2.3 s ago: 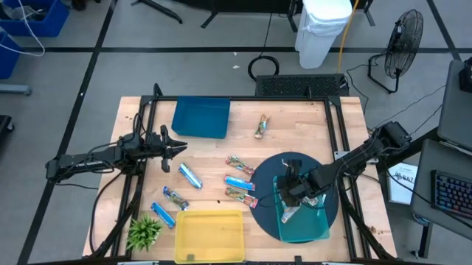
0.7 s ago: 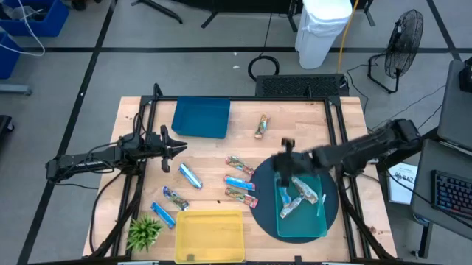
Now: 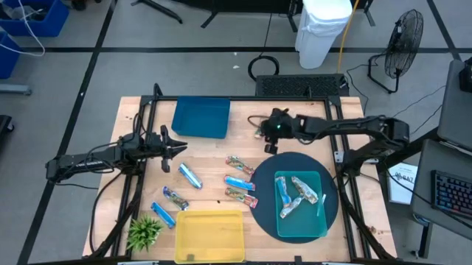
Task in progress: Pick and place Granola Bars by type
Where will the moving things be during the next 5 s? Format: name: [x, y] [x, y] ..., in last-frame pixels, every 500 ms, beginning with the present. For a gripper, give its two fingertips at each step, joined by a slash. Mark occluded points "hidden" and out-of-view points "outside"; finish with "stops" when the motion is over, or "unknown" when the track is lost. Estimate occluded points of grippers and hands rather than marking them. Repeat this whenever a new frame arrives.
brown granola bar: [262, 126] [262, 126] [262, 124] [256, 131] [260, 155] [278, 186] [297, 210] [311, 214] [311, 210] [308, 209] [300, 215]
robot's right gripper: [260, 131]/[261, 125] [258, 137]/[261, 127] [261, 133]/[264, 125] [256, 130]/[256, 130] [249, 153]/[249, 153] [281, 194]/[281, 194] [297, 205]/[297, 205] [310, 219]/[310, 219] [310, 214]/[310, 214] [307, 215]/[307, 212] [303, 214]/[301, 206]

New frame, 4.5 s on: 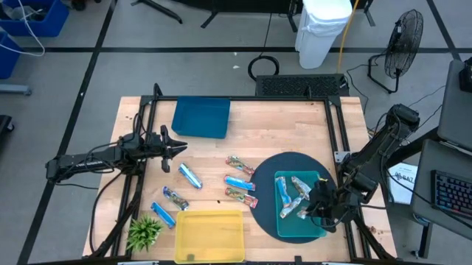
brown granola bar: [308, 209] [300, 216] stops
robot's right gripper: [307, 216]/[307, 212] [302, 212]/[300, 204] [297, 160]/[298, 153] [303, 147]/[304, 140] [308, 144]/[309, 138] [302, 148]/[303, 141] [297, 147]/[298, 141] stops

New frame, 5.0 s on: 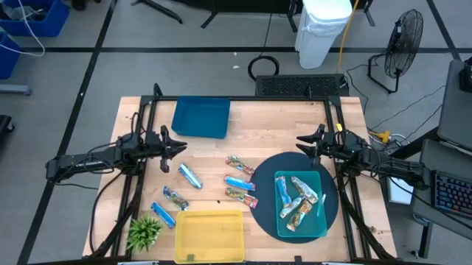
red and green granola bar: [240, 165] [240, 165] [240, 165] [240, 165] [241, 161] [237, 144] [209, 107] [196, 104] [187, 105] [193, 117] [192, 124]
robot's left gripper: [187, 144]/[188, 147] [202, 143]/[204, 147] [231, 156]/[230, 166] [238, 156]/[238, 166] [239, 159]/[239, 163] [231, 138]/[231, 139] [200, 108]/[201, 108] [195, 107]/[195, 108] [182, 108]/[182, 108] [188, 117]/[190, 117] [189, 115]/[191, 116]

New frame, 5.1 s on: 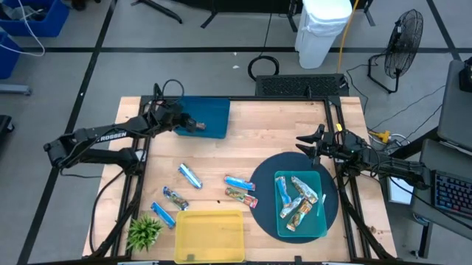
red and green granola bar: [241, 197] [241, 197] [241, 197] [241, 197] [242, 195] [243, 193] [243, 193] [243, 193] [243, 193] [241, 188] [233, 177]
blue granola bar: [240, 183] [240, 183] [240, 183] [240, 183] [240, 181] [241, 177] [243, 172] [243, 172] [243, 172] [240, 169] [234, 162]
robot's left gripper: [190, 114]/[193, 116] [214, 130]/[216, 137] [230, 171]/[229, 175] [234, 193]/[234, 193] [237, 197]/[237, 197] [240, 175]/[240, 175] [243, 178]/[243, 178] [240, 196]/[240, 196] [240, 195]/[240, 195] [238, 187]/[238, 187] [226, 178]/[226, 178]

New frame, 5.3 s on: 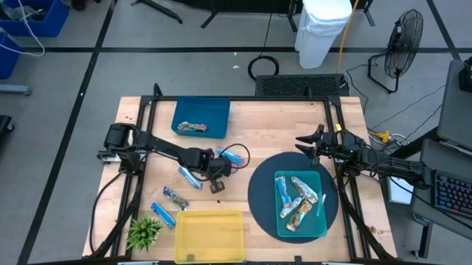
red and green granola bar: [225, 170] [225, 169] hidden hidden hidden hidden [224, 160] [218, 142] [200, 119] [186, 101] [188, 112]
robot's left gripper: [220, 173]/[220, 173] [223, 170]/[223, 171] [226, 165]/[229, 172] [228, 163]/[231, 171] [228, 165]/[231, 173] [230, 171]/[230, 172] [232, 162]/[232, 163] [225, 142]/[225, 142] [207, 111]/[207, 111] [187, 96]/[187, 96] [192, 109]/[193, 109]

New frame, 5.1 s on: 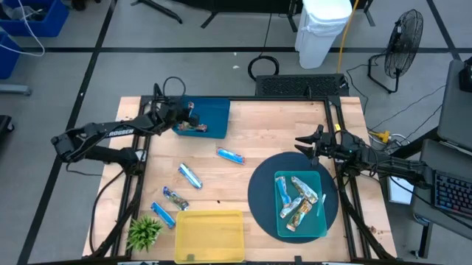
red and green granola bar: [188, 114] [191, 114] [197, 113] stops
blue granola bar: [231, 156] [231, 156] [231, 156] [231, 156] [231, 156] hidden hidden hidden hidden hidden [237, 146]
robot's left gripper: [191, 109]/[191, 109] [192, 109]/[192, 109] [191, 109]/[193, 110] [218, 123]/[218, 125] [235, 138]/[235, 141] [247, 151]/[245, 159] [244, 154]/[242, 162] [240, 155]/[239, 163] [241, 157]/[241, 161] [242, 159]/[242, 159] [245, 153]/[245, 153]

